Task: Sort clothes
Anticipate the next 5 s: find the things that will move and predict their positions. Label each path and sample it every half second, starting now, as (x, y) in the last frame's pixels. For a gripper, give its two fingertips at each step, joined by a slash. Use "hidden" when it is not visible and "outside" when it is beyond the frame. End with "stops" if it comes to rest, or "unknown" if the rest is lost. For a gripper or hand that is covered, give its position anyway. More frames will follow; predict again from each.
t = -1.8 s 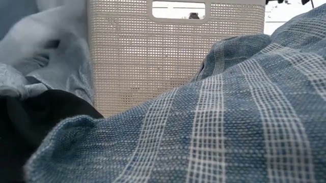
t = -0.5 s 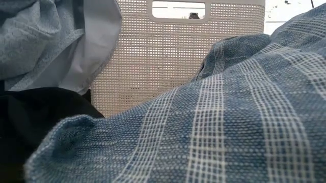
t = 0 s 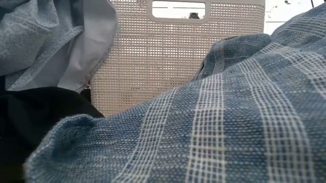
light blue patterned shirt: (50, 41) (48, 41) (45, 37) (35, 33) (43, 36) (48, 48) (48, 51) stops

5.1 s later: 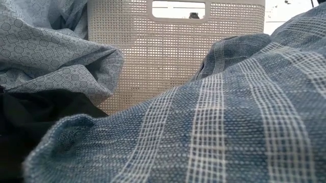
light blue patterned shirt: (48, 51) (48, 51) (49, 51) (55, 38) (62, 43) (64, 45) (62, 42) (60, 38) (51, 25) (53, 31) (57, 37)

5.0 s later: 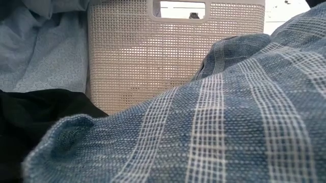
light blue patterned shirt: (57, 37) (57, 38) (57, 40) (57, 40) (56, 35) (92, 21) (186, 3) (180, 30) (174, 50) (170, 62) (166, 74)
robot's right gripper: outside outside outside outside outside outside outside outside (162, 7)/(162, 9) (154, 46)/(154, 47) (161, 39)/(160, 44)

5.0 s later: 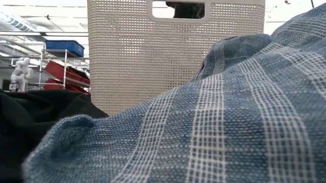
light blue patterned shirt: (166, 74) (166, 75) (166, 75) (166, 76) (167, 79) (169, 81) stops
robot's right gripper: (161, 39)/(160, 44) (168, 37)/(168, 41) (172, 21)/(171, 29) (154, 59)/(154, 59) (167, 94)/(167, 94) (166, 20)/(166, 21) outside (249, 8)/(248, 14) (254, 70)/(256, 71) (252, 100)/(256, 101) (256, 109)/(256, 109)

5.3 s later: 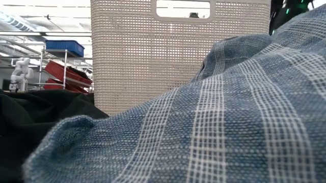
robot's right gripper: (250, 80)/(250, 80) (253, 15)/(253, 15) outside (266, 3)/(266, 3) (281, 21)/(283, 28) (288, 65)/(286, 71) (281, 86)/(279, 88) (284, 87)/(284, 87) (276, 8)/(276, 8) (290, 14)/(288, 18) (286, 67)/(280, 75)

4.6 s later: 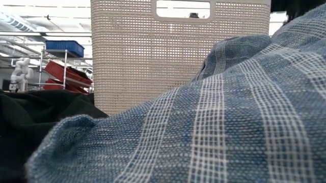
dark green dotted garment: hidden hidden hidden hidden (286, 26) (291, 21) (291, 21) (291, 20) (291, 20) (291, 19) (287, 17)
robot's right gripper: (291, 32)/(287, 39) (281, 72)/(275, 78) (275, 95)/(271, 94) (281, 74)/(281, 74) outside outside outside outside outside outside outside

